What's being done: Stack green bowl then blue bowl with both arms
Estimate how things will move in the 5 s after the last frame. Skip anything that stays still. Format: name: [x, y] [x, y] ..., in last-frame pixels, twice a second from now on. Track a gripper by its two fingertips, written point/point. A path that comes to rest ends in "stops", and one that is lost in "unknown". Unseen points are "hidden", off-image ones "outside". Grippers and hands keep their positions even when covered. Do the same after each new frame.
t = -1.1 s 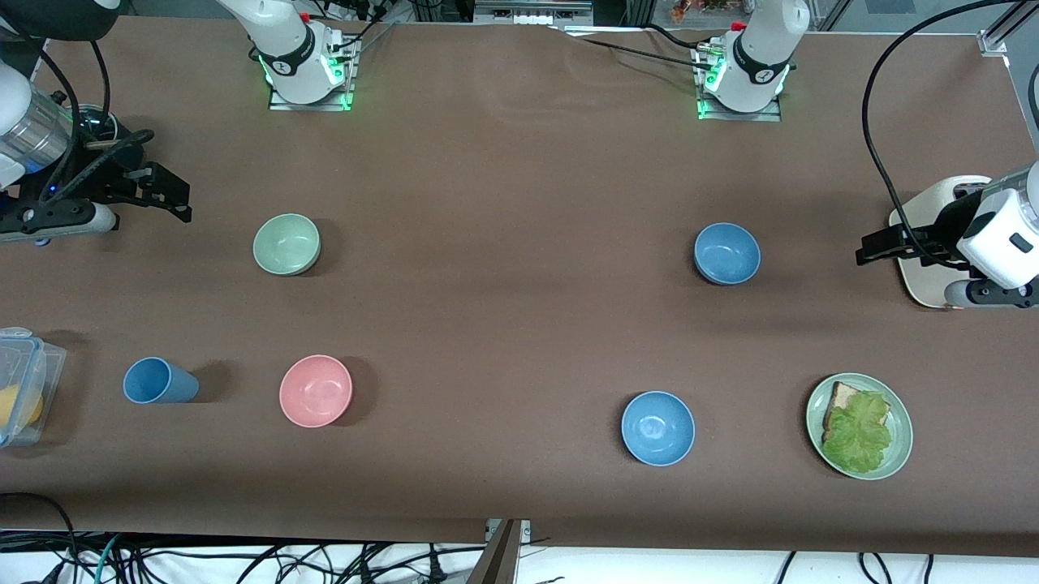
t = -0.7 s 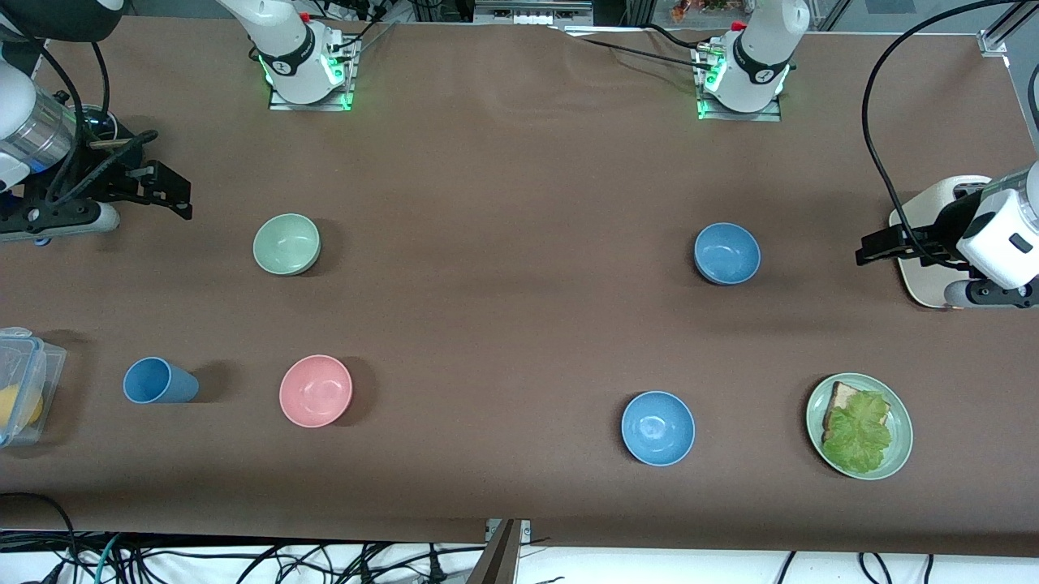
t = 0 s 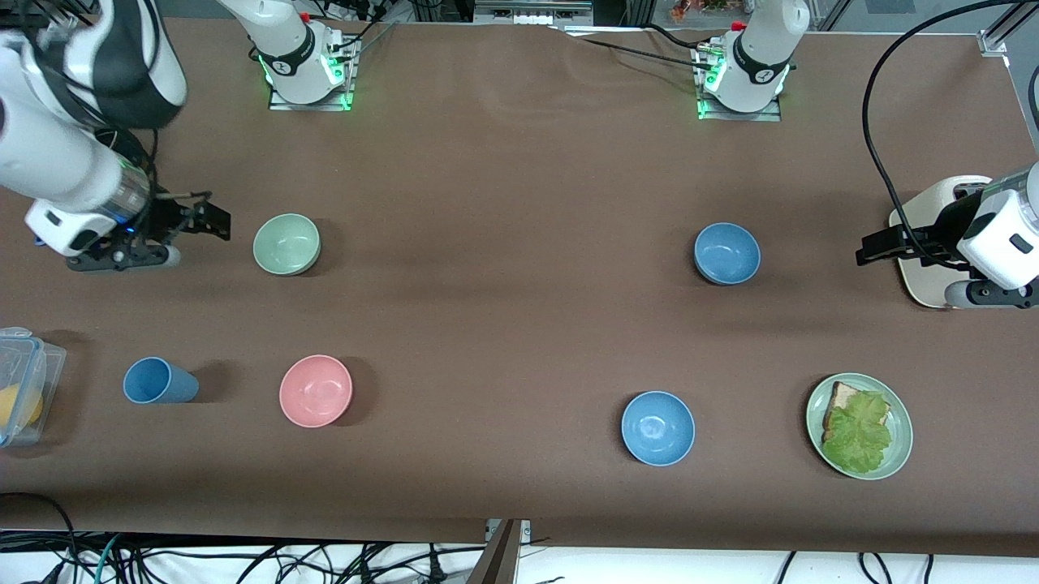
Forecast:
green bowl: [287, 245] [287, 245] [287, 245] [305, 252] [394, 268] [477, 284] [522, 302] stops
robot's left gripper: [859, 259]/[918, 259] [860, 259]/[919, 259] [859, 260]/[918, 260] [859, 260]/[917, 260] [859, 260]/[918, 260] [860, 265]/[917, 268] [832, 263]/[881, 264] [775, 270]/[816, 270] [745, 262]/[784, 263] [747, 261]/[764, 262] [746, 268]/[748, 268]
robot's right gripper: [173, 240]/[226, 236] [230, 239]/[273, 236] [242, 240]/[278, 238] [268, 256]/[275, 255] [357, 267]/[360, 268] [492, 282]/[494, 282] [469, 305]/[490, 311] [299, 304]/[350, 316] [168, 241]/[226, 249] [153, 228]/[212, 233] [159, 234]/[218, 239]

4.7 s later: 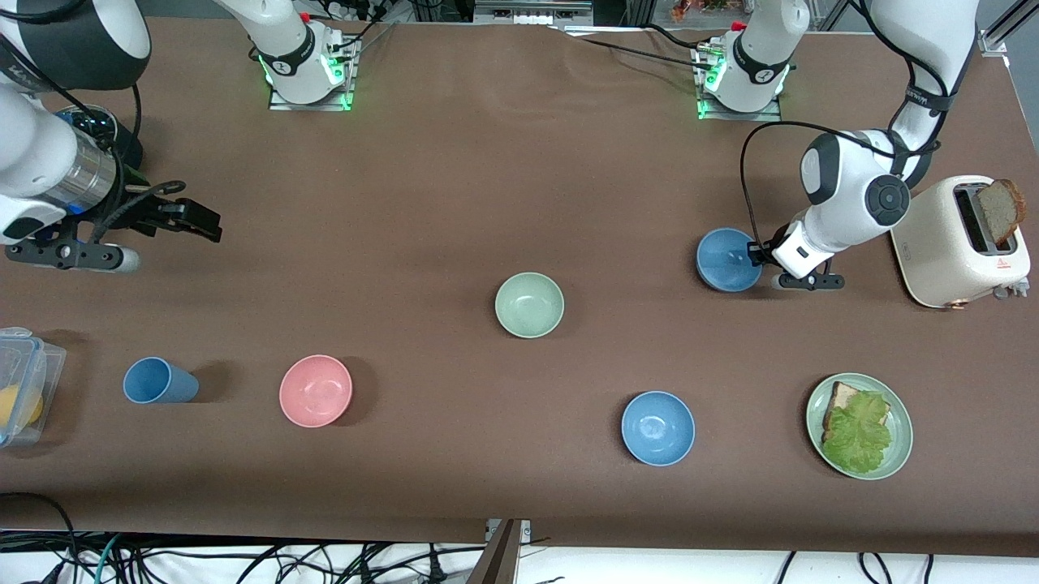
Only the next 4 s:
blue bowl: [729, 260] [693, 274] [597, 278] [528, 285] [528, 298] stops
robot's left gripper: [754, 263]/[757, 263] [717, 277]/[719, 277] [597, 267]/[599, 266] [557, 281]/[559, 281] [556, 287]/[559, 287] [546, 299]/[569, 295] [581, 306]/[630, 297] [726, 280]/[783, 276] [825, 253]/[884, 253]
robot's right gripper: [157, 231]/[216, 236] [160, 235]/[218, 239] [153, 234]/[209, 237] [144, 230]/[200, 233] [145, 228]/[202, 229] [148, 224]/[205, 224] [147, 223]/[205, 224] [135, 238]/[196, 238] [132, 245]/[195, 244]

